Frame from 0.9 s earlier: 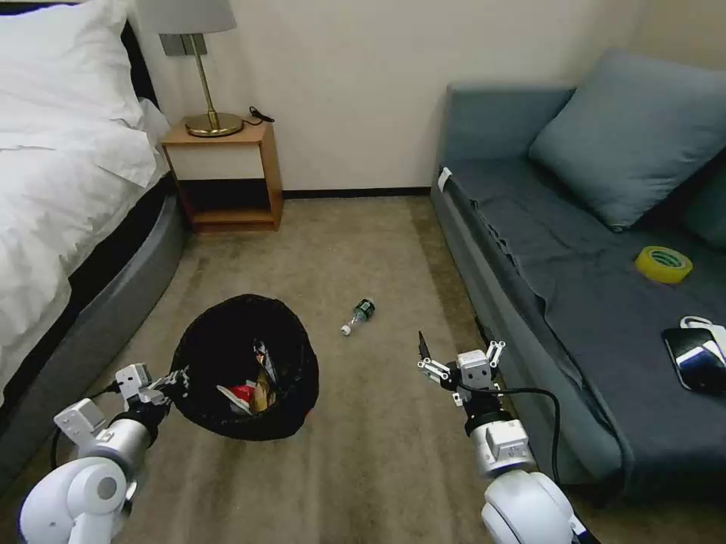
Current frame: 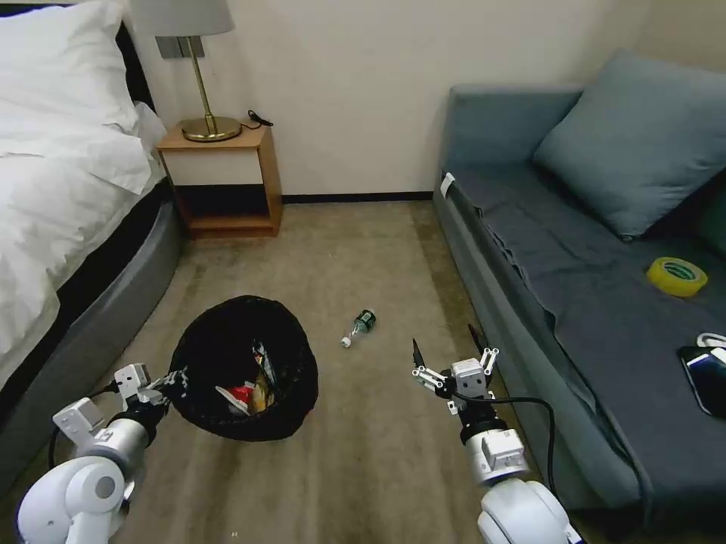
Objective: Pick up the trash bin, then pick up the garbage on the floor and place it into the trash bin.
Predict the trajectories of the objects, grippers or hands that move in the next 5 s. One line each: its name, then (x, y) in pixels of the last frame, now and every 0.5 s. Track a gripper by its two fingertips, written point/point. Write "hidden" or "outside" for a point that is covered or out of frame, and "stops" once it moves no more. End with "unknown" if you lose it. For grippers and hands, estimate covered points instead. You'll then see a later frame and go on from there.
trash bin with black liner: (244, 368) (238, 367) (234, 365) (233, 364) (229, 363) (214, 363) (188, 364) (184, 362) (181, 362) (189, 364) (199, 365)
plastic bottle with green label: (360, 328) (360, 346) (361, 380) (363, 420) (362, 441) (362, 441) (362, 441) (362, 441) (362, 441) (366, 415) (371, 382)
robot's left gripper: (188, 363)/(190, 362) (183, 363)/(185, 362) (178, 361)/(180, 360) (177, 360)/(179, 359) (174, 359)/(176, 358) (149, 360)/(151, 359) (132, 364)/(134, 363) (127, 359)/(129, 358) (124, 361)/(126, 360) (121, 366)/(123, 365) (124, 368)/(126, 367)
robot's right gripper: (473, 329)/(418, 343) (468, 330)/(414, 344) (463, 331)/(410, 346) (453, 332)/(401, 347) (421, 331)/(375, 348) (353, 361)/(312, 370) (370, 392)/(330, 396) (378, 421)/(337, 422) (382, 436)/(342, 437) (385, 436)/(350, 438) (376, 435)/(361, 435)

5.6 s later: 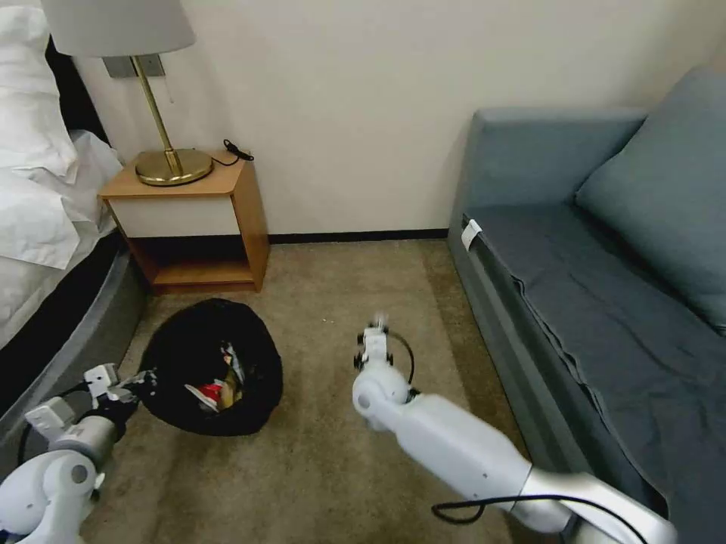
trash bin with black liner: (211, 367) (244, 370) (264, 371) (264, 372) (263, 377) (258, 381) (254, 392) stops
plastic bottle with green label: (378, 343) (317, 286) (273, 270) (260, 311) (256, 341) (242, 382) (240, 410) (245, 420) (245, 415) stops
robot's left gripper: (153, 362)/(155, 362) (189, 362)/(190, 361) (219, 362)/(220, 362) (217, 363)/(219, 363) (213, 369)/(215, 368) (212, 371)/(214, 370) (201, 389)/(203, 388) (205, 395)/(206, 394) (192, 379)/(211, 373) (173, 360)/(217, 355) (168, 350)/(220, 342)
robot's right gripper: (376, 362)/(367, 363) (344, 273)/(333, 274) (271, 274)/(259, 278) (265, 321)/(255, 328) (281, 339)/(253, 358) (309, 318)/(262, 348) (378, 300)/(333, 323) (423, 299)/(375, 319) (452, 320)/(400, 336) (469, 325)/(415, 337) (505, 338)/(446, 343)

